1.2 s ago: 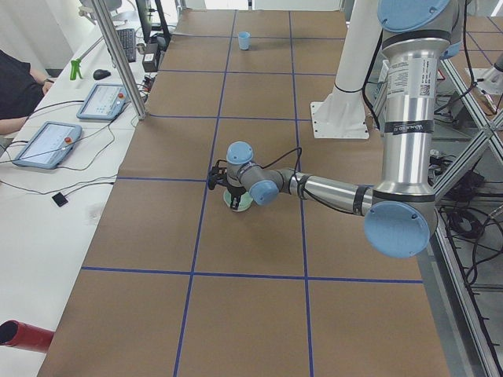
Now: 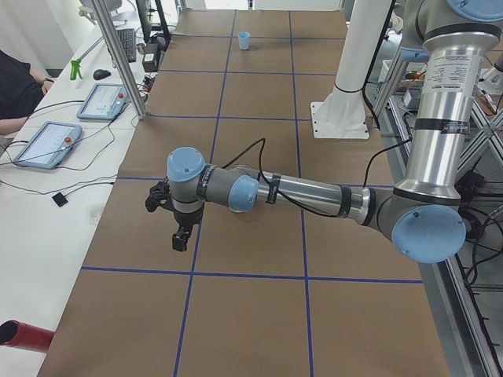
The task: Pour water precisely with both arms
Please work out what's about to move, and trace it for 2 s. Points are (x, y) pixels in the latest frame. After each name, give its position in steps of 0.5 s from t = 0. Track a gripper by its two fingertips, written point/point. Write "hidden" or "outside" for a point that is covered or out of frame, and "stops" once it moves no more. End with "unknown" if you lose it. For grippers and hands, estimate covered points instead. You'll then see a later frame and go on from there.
robot's left gripper: (184, 249)/(196, 225) (190, 267)/(201, 241) (198, 271)/(208, 244) stops

